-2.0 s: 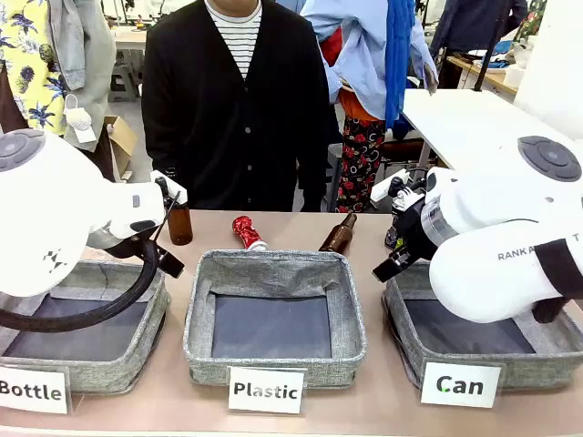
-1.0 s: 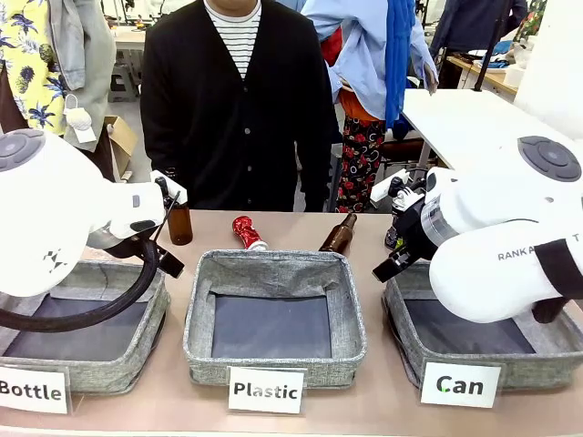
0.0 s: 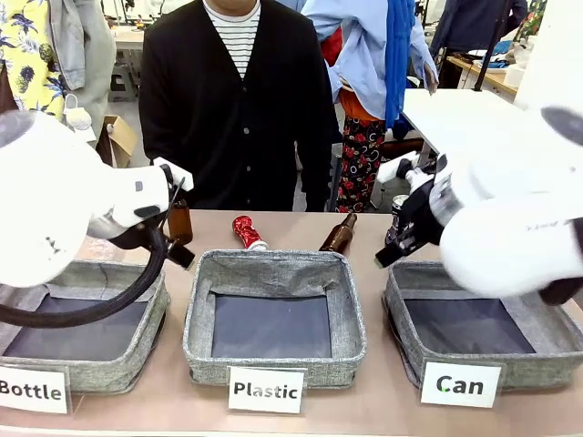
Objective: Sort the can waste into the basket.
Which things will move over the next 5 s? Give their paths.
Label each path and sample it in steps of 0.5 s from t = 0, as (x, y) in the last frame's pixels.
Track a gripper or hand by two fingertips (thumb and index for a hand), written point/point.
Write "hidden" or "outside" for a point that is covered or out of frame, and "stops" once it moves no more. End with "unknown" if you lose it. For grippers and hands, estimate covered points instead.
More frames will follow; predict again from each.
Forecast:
brown glass bottle: (338, 238) (338, 238) (338, 238) (334, 237) (328, 235) (269, 202) (173, 216) (112, 287) (97, 326) (101, 332) (105, 334)
hand on the right: outside outside (308, 194)/(322, 200) (310, 206)/(325, 212) (312, 225)/(330, 232) (262, 192)/(273, 206) (165, 199)/(171, 228) (97, 271)/(113, 306) (107, 282)/(125, 306) (174, 217)/(185, 225) (269, 190)/(273, 196)
robot's left gripper: (187, 266)/(154, 247) (163, 222)/(134, 220) outside outside outside outside (30, 185)/(17, 212) outside outside outside outside
robot's right gripper: (409, 245)/(376, 263) (453, 230)/(431, 214) outside outside stops

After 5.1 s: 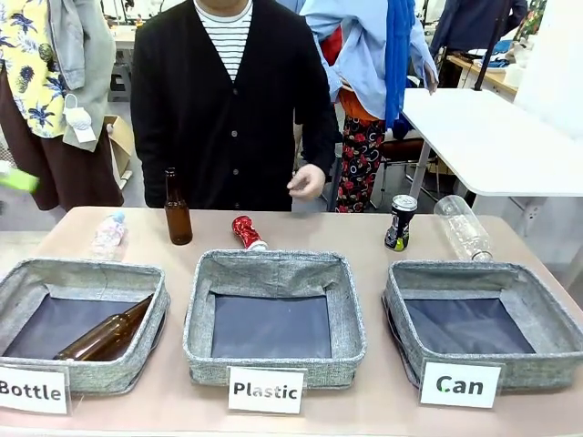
brown glass bottle: (178, 211) (178, 211) (178, 211) (178, 211) (178, 211) (178, 211) (166, 201) (137, 179) (55, 260) (38, 302) (42, 314)
hand on the left: outside outside outside outside (168, 168)/(162, 178) (195, 188)/(176, 202) (183, 196)/(166, 200) (158, 178)/(133, 180) (84, 263)/(37, 271) (66, 302)/(17, 311) (108, 266)/(77, 275)
robot's left gripper: (9, 185)/outside (168, 255)/(137, 249) (173, 250)/(142, 245) (259, 211)/(217, 214) (280, 207)/(233, 207) (160, 230)/(147, 222) outside outside outside outside outside

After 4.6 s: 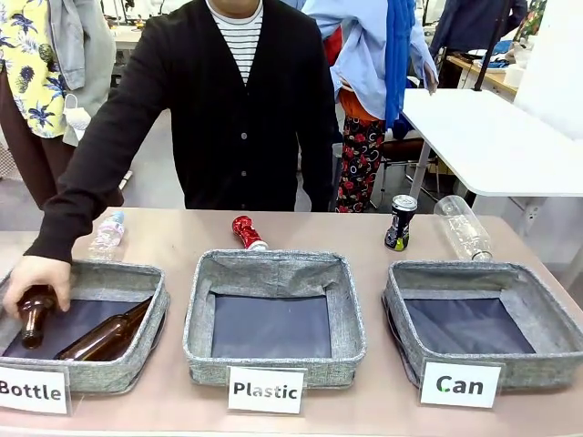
brown glass bottle: (37, 309) (43, 315) (48, 322) stops
large clear plastic bottle: (464, 229) (464, 229) (464, 229) (464, 229) (464, 229) (464, 229) (464, 229) (464, 229) (465, 230) (465, 230) (437, 196)
hand on the left: (65, 308)/(17, 317) (119, 256)/(91, 264) (172, 204)/(165, 211) outside outside outside outside outside outside outside outside
hand on the right: outside outside outside outside outside outside outside (411, 206)/(430, 196) (441, 222)/(479, 208) (439, 234)/(481, 222) (412, 203)/(455, 195)
robot's left gripper: outside outside outside (75, 99)/(40, 139) (228, 162)/(182, 169) (266, 199)/(222, 208) (268, 201)/(224, 211) (274, 208)/(231, 224) (285, 201)/(251, 222) (278, 202)/(241, 217) (265, 213)/(229, 226)

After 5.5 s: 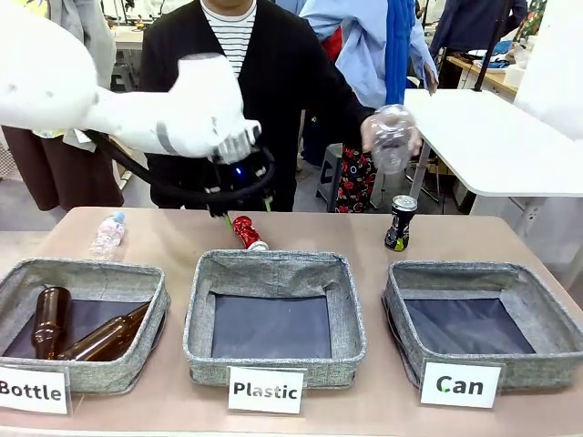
large clear plastic bottle: (392, 138) (326, 202) (296, 305) (276, 319) (270, 322) stops
hand on the left: outside outside outside outside outside outside outside outside outside (153, 200)/(135, 210) (119, 232)/(83, 240)
hand on the right: (366, 150)/(414, 150) (316, 188)/(362, 222) (282, 278)/(329, 291) (295, 257)/(342, 266) (304, 204)/(319, 206) outside outside outside outside outside outside
robot's left gripper: (266, 217)/(230, 229) (164, 146)/(124, 169) outside outside (24, 150)/(17, 189) (194, 155)/(161, 182) (281, 204)/(239, 212) (287, 205)/(245, 213) (287, 213)/(245, 220) (317, 214)/(276, 220) (320, 221)/(282, 223)

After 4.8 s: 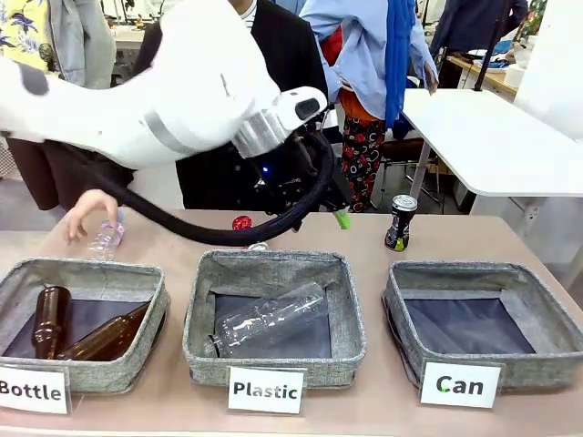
small plastic water bottle with blue cap: (108, 238) (108, 237) (148, 174) (245, 218) (296, 289) (302, 316) (300, 331) (300, 338) stops
hand on the left: (115, 224)/(77, 239) (126, 245)/(92, 241) (162, 164)/(143, 188) (273, 209)/(262, 235) (338, 290)/(318, 308) (301, 257)/(285, 271) (242, 196)/(234, 206) (205, 192)/(200, 199) outside outside outside
robot's left gripper: (345, 224)/(300, 226) (188, 226)/(167, 232) (122, 187)/(94, 211) outside outside outside outside (95, 110)/(60, 155) (218, 159)/(173, 176) (282, 203)/(240, 205) (289, 209)/(247, 210)

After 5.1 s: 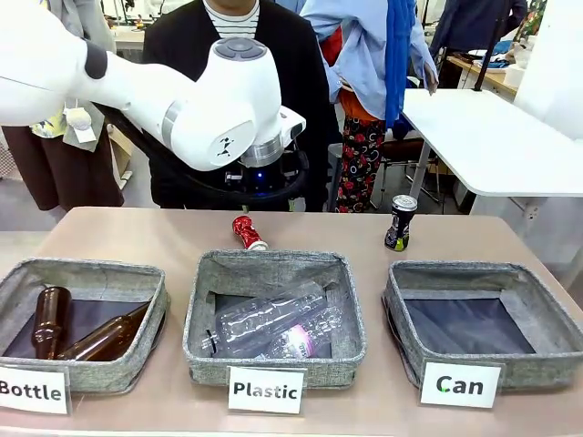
robot's left gripper: (290, 209)/(248, 210) (294, 216)/(253, 222) (282, 215)/(245, 230) (293, 228)/(258, 241) (282, 229)/(246, 238) (268, 225)/(230, 230) (268, 233)/(231, 237) (271, 243)/(235, 246) (263, 247)/(246, 249) (256, 247)/(251, 247) (261, 239)/(253, 240)

